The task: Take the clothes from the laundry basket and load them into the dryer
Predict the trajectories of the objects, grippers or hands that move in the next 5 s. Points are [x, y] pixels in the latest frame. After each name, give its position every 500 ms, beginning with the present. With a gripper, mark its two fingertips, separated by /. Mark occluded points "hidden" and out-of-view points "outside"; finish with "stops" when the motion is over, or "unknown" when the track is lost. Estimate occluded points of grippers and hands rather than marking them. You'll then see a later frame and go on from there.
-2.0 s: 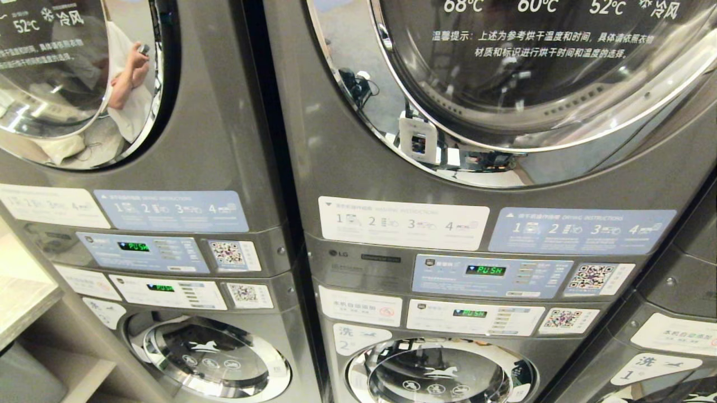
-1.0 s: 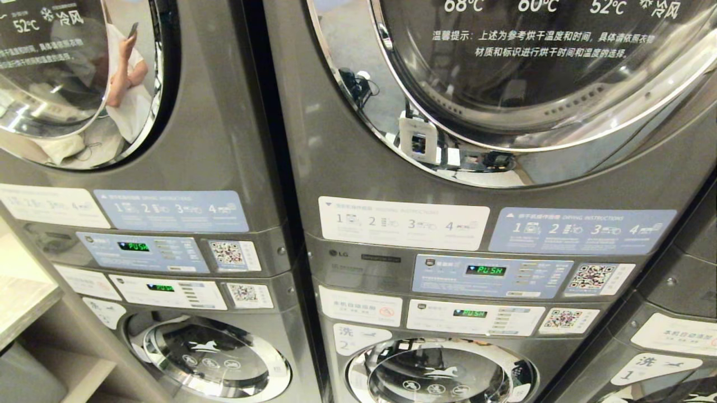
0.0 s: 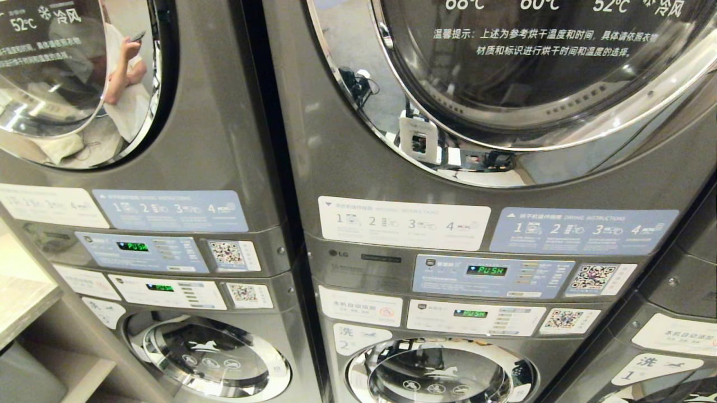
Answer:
robot's right gripper: outside outside outside [342, 2]/outside [336, 21]/outside [334, 30]/[393, 6] [318, 38]/[378, 13] [313, 34]/[373, 9] outside outside [404, 11]/outside

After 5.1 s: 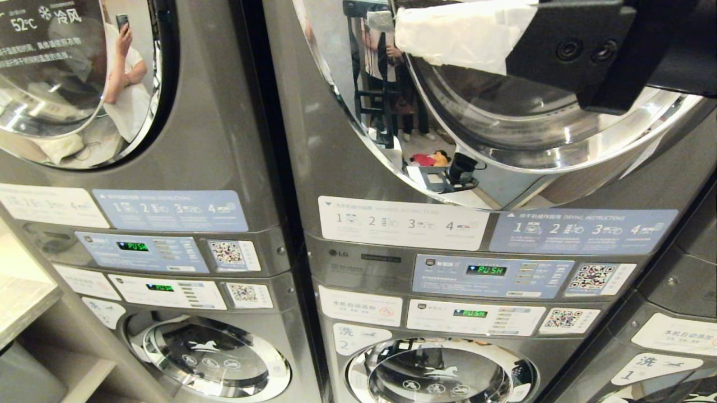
robot's right gripper: [411, 6]/outside outside [351, 11]/outside [338, 25]/outside outside [347, 0]/outside [340, 17]/outside [342, 22]/outside [440, 60]/[444, 8] [607, 20]/outside outside

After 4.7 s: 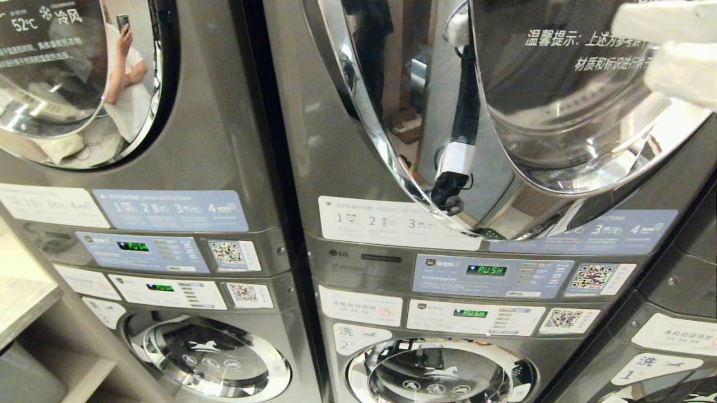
round glass dryer door: [513, 98] [513, 98] [512, 98] [512, 98] [512, 98] [512, 98] [512, 98] [512, 98] [501, 99] [435, 101] [327, 104]
robot's right gripper: [673, 34]/[625, 11] outside outside outside outside outside outside stops

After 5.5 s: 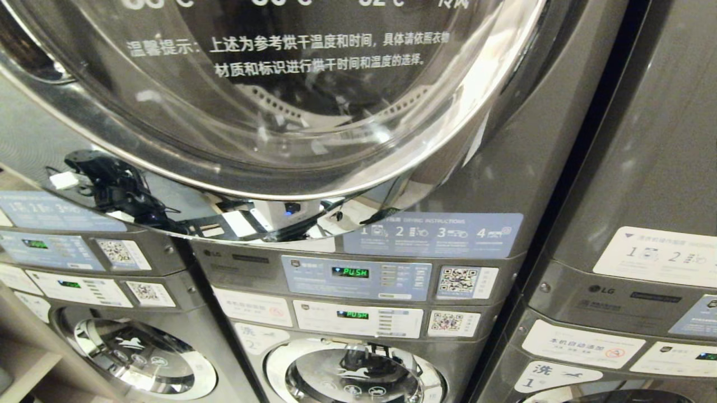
round glass dryer door: [255, 107] [251, 102] [247, 96] [266, 79] [280, 74] [280, 74] [279, 74] [278, 74] [278, 74] [277, 74] [264, 79]
robot's left gripper: outside outside outside outside outside outside [10, 142]/[11, 140] [63, 101]/[64, 100] [122, 79]/[123, 78] [162, 78]/[163, 77] [173, 81]/[173, 80]

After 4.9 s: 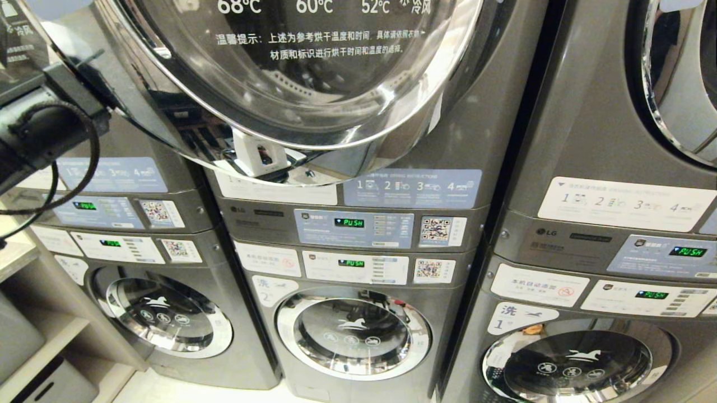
round glass dryer door: [268, 77] [254, 85] [244, 92] [247, 100] [251, 106] [291, 118] [399, 142] [543, 168] [546, 168] [549, 168] [554, 168]
robot's left gripper: [173, 77]/[174, 76] [157, 105]/[157, 104] [138, 117]/[137, 117] [165, 134]/[164, 134] [207, 142]/[206, 142] [279, 128]/[280, 128] [355, 109]/[356, 109] [408, 108]/[410, 108] [356, 119]/[358, 119] [179, 224]/[181, 224] [113, 385]/[115, 385]

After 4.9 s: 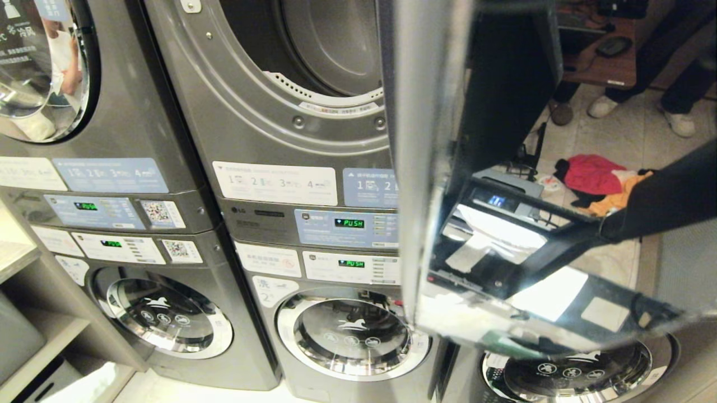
round glass dryer door: [553, 168] [555, 168] [557, 168] [559, 168] [549, 163] [479, 130] [465, 128] [464, 128] [464, 128] [465, 128] [472, 129]
robot's left gripper: [120, 367]/[122, 367] outside outside outside outside outside outside outside [91, 35]/[91, 34] [309, 72]/[310, 71] [427, 97]/[430, 97]

